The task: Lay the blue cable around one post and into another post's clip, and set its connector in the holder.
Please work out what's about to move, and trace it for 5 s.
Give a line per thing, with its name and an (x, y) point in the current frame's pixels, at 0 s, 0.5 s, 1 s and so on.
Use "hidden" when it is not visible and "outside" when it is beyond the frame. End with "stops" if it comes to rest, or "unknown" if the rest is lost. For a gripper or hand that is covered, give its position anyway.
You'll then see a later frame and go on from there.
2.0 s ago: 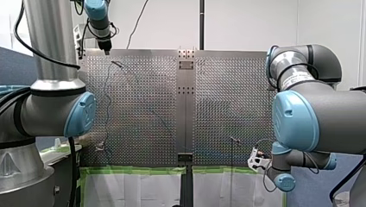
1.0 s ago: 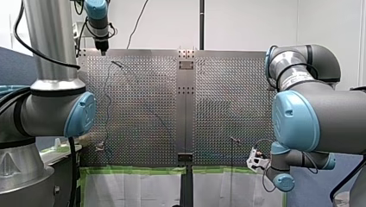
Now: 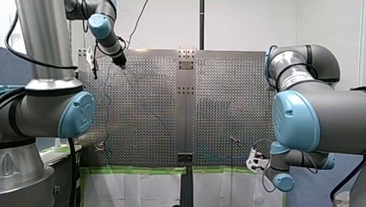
robot's left gripper: (123, 64) (140, 87) (149, 108) (162, 115) (178, 113) (196, 112) (206, 118) (202, 127) (204, 136) (206, 141) (201, 159)

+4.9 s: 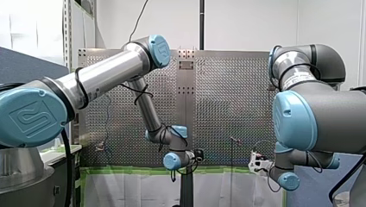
robot's left gripper: (203, 155) (198, 173) (200, 162) (200, 155) (200, 153) (197, 152) (197, 152) (197, 152) stops

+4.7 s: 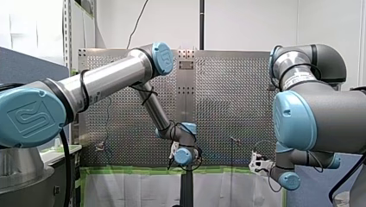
blue cable with connector: (156, 115) (157, 115) (159, 115) (160, 115) (161, 115) (162, 114) stops
robot's left gripper: (199, 153) (204, 154) (211, 150) (217, 152) (224, 152) (228, 148) (226, 146) (224, 146) (226, 146) (226, 138) (223, 143)
robot's right gripper: (259, 161) (261, 161) (268, 161) (274, 160) (274, 158) (273, 152) (278, 150) (279, 149) (279, 148) (279, 144) (280, 144)

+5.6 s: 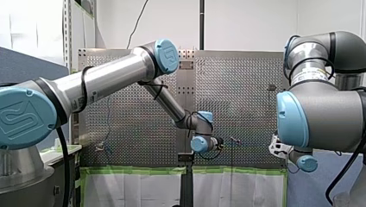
robot's left gripper: (221, 144) (220, 145) (220, 143) (219, 143) (219, 143) (220, 145) (228, 148) (233, 144) stops

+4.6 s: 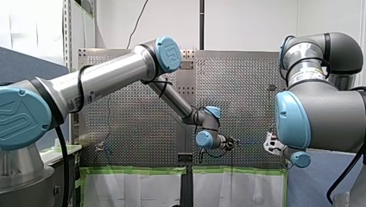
robot's left gripper: (232, 145) (230, 141) (221, 128) (210, 124) (206, 118) (200, 111) (192, 106) (186, 99) (179, 95) (171, 90) (166, 99)

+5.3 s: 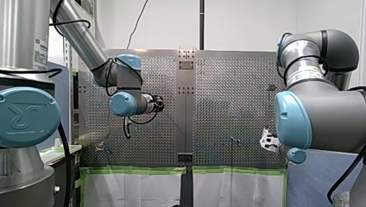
blue cable with connector: (163, 112) (165, 109) (166, 106) (167, 103) (167, 103) (167, 105) (167, 105) (167, 107) stops
robot's right gripper: (269, 139) (269, 126) (265, 113) (256, 101) (256, 91) (262, 90) (267, 88) (272, 89) stops

